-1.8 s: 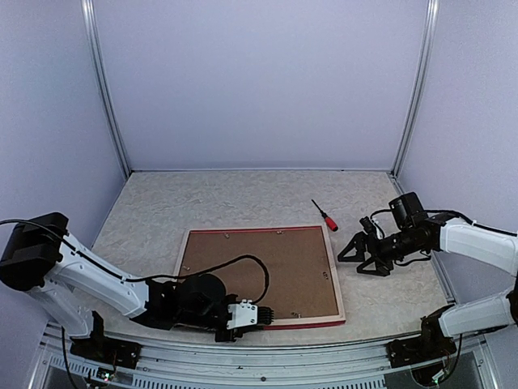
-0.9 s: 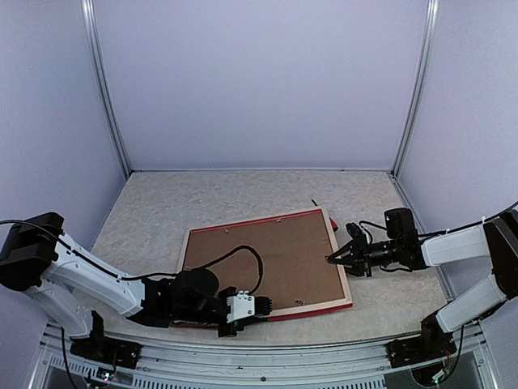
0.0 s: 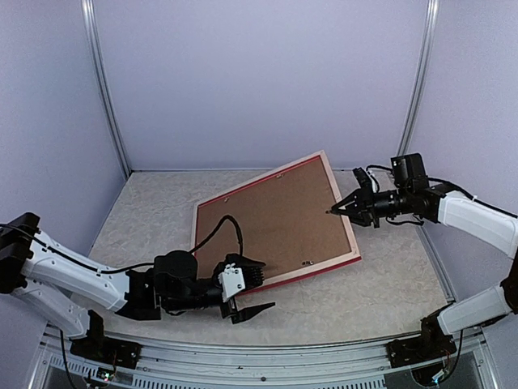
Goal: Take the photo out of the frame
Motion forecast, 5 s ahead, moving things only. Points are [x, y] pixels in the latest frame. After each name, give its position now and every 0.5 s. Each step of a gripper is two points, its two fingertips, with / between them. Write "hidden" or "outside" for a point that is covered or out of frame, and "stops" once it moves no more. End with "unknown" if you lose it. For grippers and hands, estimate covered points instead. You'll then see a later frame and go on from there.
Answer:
red wooden picture frame: [270, 226] [279, 167] [254, 141] [244, 172] [239, 200] [238, 209] stops
brown backing board: [270, 226] [277, 167] [251, 143] hidden hidden hidden hidden hidden hidden hidden hidden
red forest photo: hidden hidden hidden hidden [238, 208] [238, 209] [237, 210] [237, 209] [236, 209] [236, 211] [236, 230]
white mat border: hidden hidden hidden hidden [238, 208] [238, 209] [237, 210] [237, 209] [236, 209] [236, 211] [236, 232]
clear plastic sheet: hidden hidden hidden [243, 175] [239, 200] [238, 209] stops
robot's left gripper: [263, 265]/[273, 303] [222, 223]/[245, 252] [176, 211]/[205, 215] [141, 216]/[161, 202] [141, 218]/[154, 196] [160, 243]/[167, 220] [167, 238]/[169, 216] [173, 230]/[173, 217] [171, 225]/[171, 219] stops
robot's right gripper: [334, 209]/[336, 213] [334, 156]/[337, 158] [291, 146]/[297, 142] [270, 186]/[273, 178] [253, 231]/[253, 223] [250, 235]/[250, 228] [249, 237]/[249, 230] [248, 238]/[248, 230] [247, 236]/[247, 228] [246, 236]/[246, 229] [240, 262]/[245, 228]

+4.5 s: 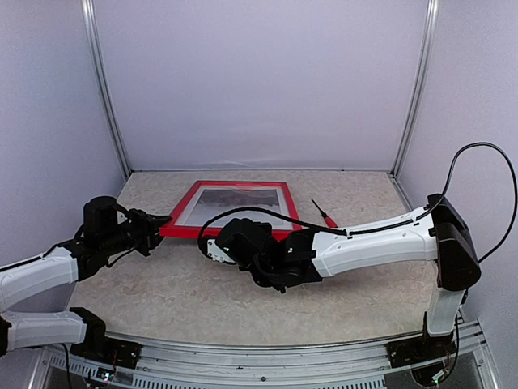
red wooden picture frame: [235, 208] [234, 208] [234, 208] [242, 197] [275, 203] [326, 224] [371, 248] [393, 264] [387, 278] [378, 285] [377, 284]
red forest photo: [236, 210] [236, 230] [236, 230] [236, 230] [236, 230] [236, 230] [241, 229] [246, 227] stops
white mat border: [236, 210] [236, 232] [236, 232] [236, 232] [236, 232] [236, 232] [241, 230] [246, 227] stops
clear plastic sheet: [235, 208] [234, 208] [234, 208] [242, 197] [274, 203] [321, 222] [338, 227] [341, 224] stops
robot's left gripper: [170, 226]/[170, 219] [169, 226]/[169, 219] [169, 226]/[169, 219] [168, 203]/[170, 198] [223, 164]/[228, 164] [285, 200]/[291, 207] [354, 262]/[357, 273] [374, 295]/[375, 306] [368, 308]/[367, 321] [309, 312]/[311, 334] [219, 206]/[235, 209]
robot's right gripper: [246, 236]/[246, 229] [241, 262]/[246, 228] [234, 246]/[247, 209] [261, 205]/[289, 173] [304, 182]/[339, 165] [414, 137]/[433, 140] [393, 145]/[419, 148] [384, 153]/[413, 155] [340, 195]/[373, 190] [322, 203]/[355, 200] [300, 208]/[325, 205]

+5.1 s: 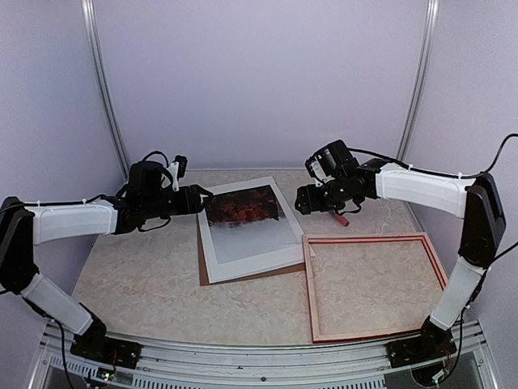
red wooden picture frame: [377, 284] [377, 284] [377, 284] [377, 284] [378, 284] [383, 287] [387, 287] [390, 286] stops
brown backing board: [247, 233] [247, 233] [247, 233] [247, 232] [248, 232] [252, 229] [257, 235] [263, 239] stops
red forest photo: [248, 225] [248, 225] [248, 225] [248, 225] [248, 225] [254, 223] [259, 228] [265, 233] [263, 234] [244, 226] [241, 229]
white mat border: [248, 226] [248, 226] [248, 226] [248, 226] [248, 225] [254, 224] [259, 229] [265, 233] [262, 230] [248, 216] [247, 222]
robot's left gripper: [198, 199]/[213, 197] [191, 193]/[201, 185] [195, 194]/[204, 184] [192, 192]/[202, 183] [199, 193]/[205, 185] [204, 185]/[207, 182] [206, 192]/[211, 190] [215, 194]/[215, 194] [215, 185]/[215, 185] [187, 162]/[187, 162] [184, 164]/[184, 164]
robot's right gripper: [297, 206]/[319, 203] [289, 204]/[308, 204] [285, 207]/[302, 208] [283, 207]/[298, 207] [283, 207]/[296, 207] [285, 208]/[293, 209] [286, 209]/[290, 209] [282, 213]/[284, 213] [279, 214]/[281, 215] [268, 201]/[275, 201] [209, 212]/[222, 202]

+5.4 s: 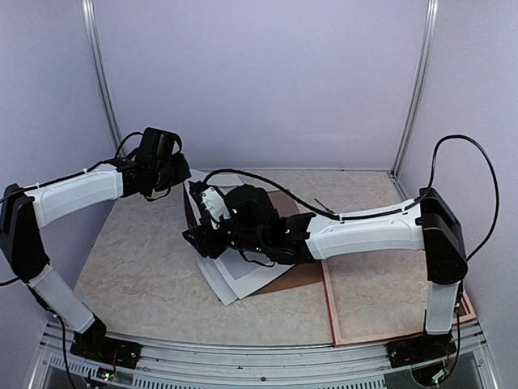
red forest photo: [240, 233] [245, 236] [246, 235] [247, 234] [248, 236] [236, 227] [216, 207] [226, 140] [229, 210] [242, 270] [247, 281]
robot's left gripper: [182, 171]/[182, 171] [183, 172]/[183, 172] [185, 169]/[185, 169] [187, 168]/[187, 168] [187, 168]/[187, 168] [148, 176]/[176, 160] [96, 158]/[123, 136] [72, 159]/[98, 134] [75, 164]/[102, 140] [79, 167]/[107, 145] [89, 170]/[117, 149]
robot's right gripper: [184, 235]/[201, 223] [184, 254]/[199, 241] [192, 250]/[207, 239] [202, 235]/[207, 232] [206, 235]/[206, 235] [194, 221]/[194, 221] [197, 185]/[197, 185] [242, 117]/[242, 117] [215, 225]/[215, 225] [226, 314]/[226, 314] [232, 328]/[232, 328]

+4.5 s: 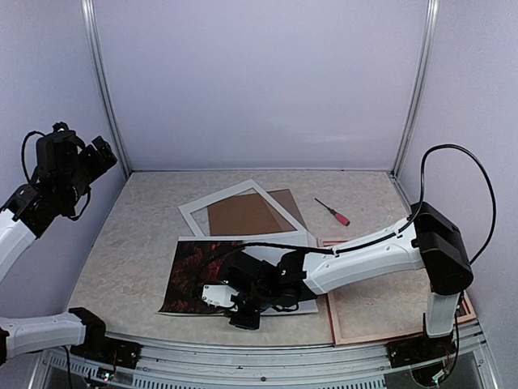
red forest photo: [243, 274] [247, 281] [251, 287] stops
robot's left gripper: [80, 168]/[108, 145] [89, 170]/[118, 149] [98, 170]/[126, 151] [106, 171]/[134, 153] [109, 190]/[139, 179] [109, 198]/[139, 191] [111, 209]/[139, 205] stops
robot's right gripper: [226, 315]/[226, 315] [233, 329]/[233, 329] [241, 335]/[241, 334] [244, 322]/[251, 296] [325, 188]/[352, 175] [392, 203]/[420, 202] [388, 215]/[415, 213] [387, 211]/[414, 209] stops

